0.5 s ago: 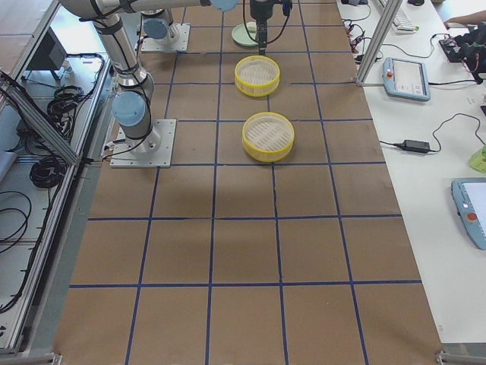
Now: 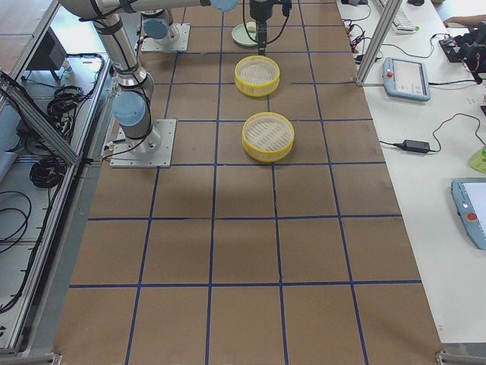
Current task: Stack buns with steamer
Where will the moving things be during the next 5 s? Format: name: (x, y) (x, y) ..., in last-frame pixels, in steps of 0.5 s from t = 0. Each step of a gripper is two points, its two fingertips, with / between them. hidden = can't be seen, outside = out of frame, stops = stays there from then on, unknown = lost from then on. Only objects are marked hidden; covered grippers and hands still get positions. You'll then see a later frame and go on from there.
white bun: (251, 27) (251, 27) (251, 27) (251, 27) (251, 27) hidden hidden hidden (254, 63) stops
robot's left gripper: outside outside (252, 2)/(249, 9) (255, 18)/(252, 26) (249, 26)/(247, 33) (250, 25)/(250, 26) (255, 24)/(255, 24) (257, 41)/(257, 42) (253, 50)/(255, 54) (257, 40)/(259, 50) (259, 27)/(257, 36)
robot's right gripper: (260, 40)/(261, 55) (260, 39)/(261, 55) (260, 39)/(261, 54) (260, 39)/(261, 54) (260, 39)/(261, 54) (260, 39)/(261, 54) (259, 47)/(259, 62) (264, 87)/(264, 103) (266, 125)/(267, 142) (267, 144)/(270, 160) (268, 151)/(269, 163)

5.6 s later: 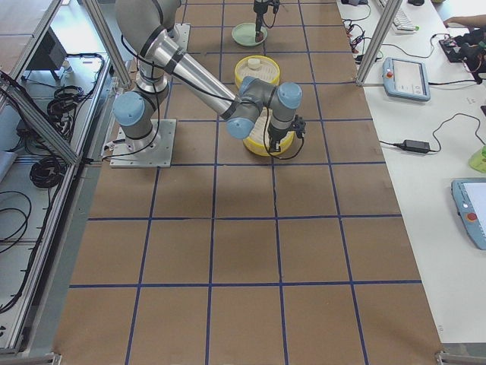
yellow steamer tray: (268, 132) (266, 100) (265, 71) (260, 68) (257, 66) stops
brown bun: (259, 36) hidden hidden hidden hidden hidden hidden hidden hidden (255, 63) (254, 67)
robot's left gripper: (257, 30)/(256, 38) (258, 35)/(257, 41) (260, 32)/(260, 34) (259, 22)/(259, 24) (261, 18)/(261, 19) (262, 23)/(262, 24) (262, 28)/(263, 29) (262, 37)/(262, 38) (261, 41)/(264, 45) (259, 41)/(264, 46) (262, 35)/(264, 42)
robot's right gripper: (270, 153)/(271, 154) (273, 114)/(273, 115) (266, 86)/(266, 87) (263, 79)/(263, 80) (262, 80)/(262, 81) (262, 81)/(262, 82) (259, 80)/(261, 83) (266, 70)/(269, 81) (263, 57)/(264, 71) (250, 46)/(249, 60) (248, 45)/(247, 59)

